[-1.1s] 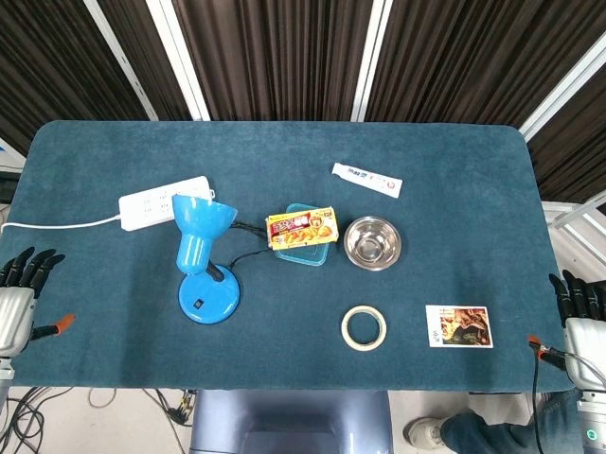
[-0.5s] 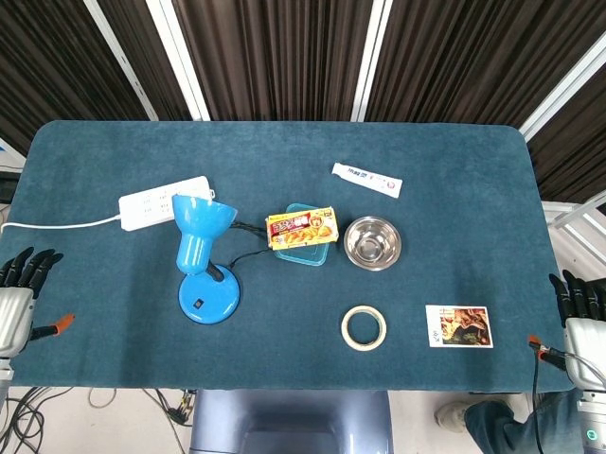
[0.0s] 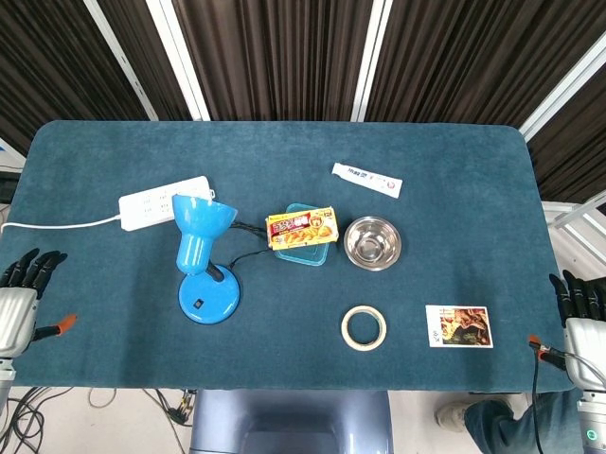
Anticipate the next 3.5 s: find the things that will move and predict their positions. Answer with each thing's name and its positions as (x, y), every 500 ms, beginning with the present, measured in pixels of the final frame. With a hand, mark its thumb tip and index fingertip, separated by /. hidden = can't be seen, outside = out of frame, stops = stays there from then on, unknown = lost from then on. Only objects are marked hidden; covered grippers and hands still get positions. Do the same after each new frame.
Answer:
left robot hand: (75, 317)/(66, 255) (102, 304)/(121, 272) (155, 323)/(176, 298) (174, 326)/(198, 303) (178, 327)/(200, 303) (180, 329)/(201, 303) (179, 329)/(202, 303) (169, 314)/(184, 280)

